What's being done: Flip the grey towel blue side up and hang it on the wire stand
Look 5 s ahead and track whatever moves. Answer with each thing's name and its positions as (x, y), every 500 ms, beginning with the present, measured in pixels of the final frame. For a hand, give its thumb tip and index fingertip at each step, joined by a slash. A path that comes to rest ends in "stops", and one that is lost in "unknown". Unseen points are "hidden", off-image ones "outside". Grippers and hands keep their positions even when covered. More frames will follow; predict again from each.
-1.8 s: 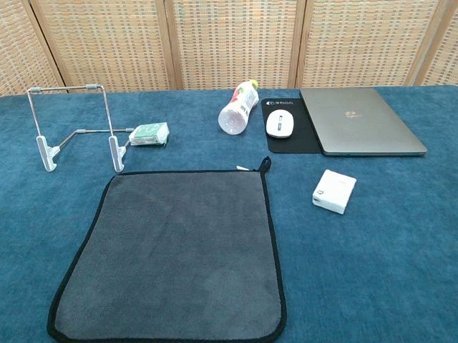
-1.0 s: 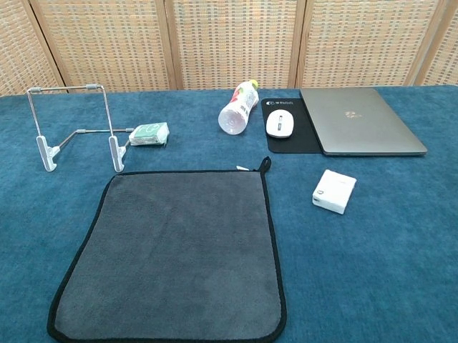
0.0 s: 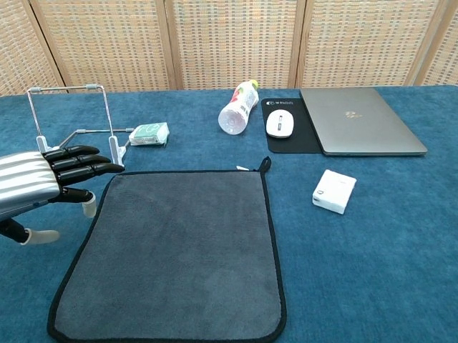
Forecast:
grey and blue towel: (176, 257) (176, 257) (176, 257) (176, 257) (179, 257) (189, 257) (205, 256) (218, 255) (225, 254) stops
five-fingered robot hand: (58, 235)/(91, 216) (76, 237)/(103, 221) (84, 239)/(108, 226) (91, 237)/(108, 229) (100, 227)/(108, 225) (121, 212)/(130, 209) (167, 199)/(176, 198) (219, 203)/(227, 204) (243, 209)/(263, 208) (192, 206)/(241, 193) (156, 234)/(206, 218)

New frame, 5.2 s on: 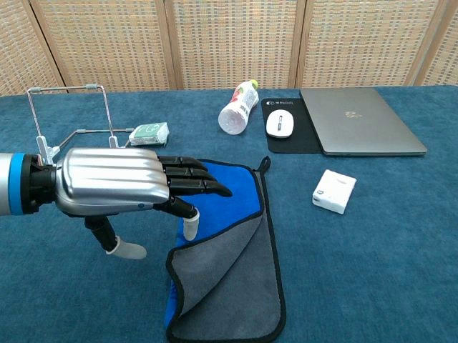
five-fingered robot hand: (145, 253)/(189, 239) (152, 263)/(195, 250) (170, 260)/(186, 254) (191, 253)/(196, 249) (231, 265)/(246, 262) (260, 280)/(295, 273) (250, 212)/(300, 173) (229, 171)/(266, 129) (211, 165)/(230, 135) (203, 169)/(217, 144) (201, 172)/(213, 151)

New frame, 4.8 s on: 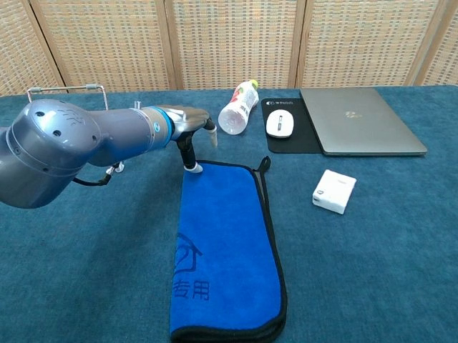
grey and blue towel: (226, 254) (226, 255) (226, 255) (226, 255) (226, 255) (226, 255) (227, 254) (227, 253) (226, 243) (211, 173) (188, 104)
five-fingered robot hand: (201, 169)/(215, 146) (200, 177)/(210, 159) (200, 178)/(210, 162) (195, 178)/(200, 164) (196, 180)/(202, 166) (196, 181)/(200, 166) (194, 182)/(190, 174) (196, 179)/(192, 172) (199, 159)/(195, 152) (181, 95)/(177, 86) (155, 31)/(151, 22)

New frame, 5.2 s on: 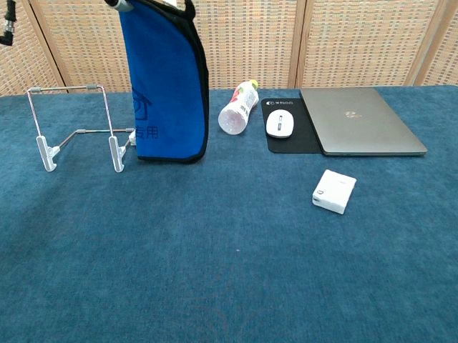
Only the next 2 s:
grey and blue towel: (169, 78) (108, 56) (67, 63) (59, 79) (56, 95)

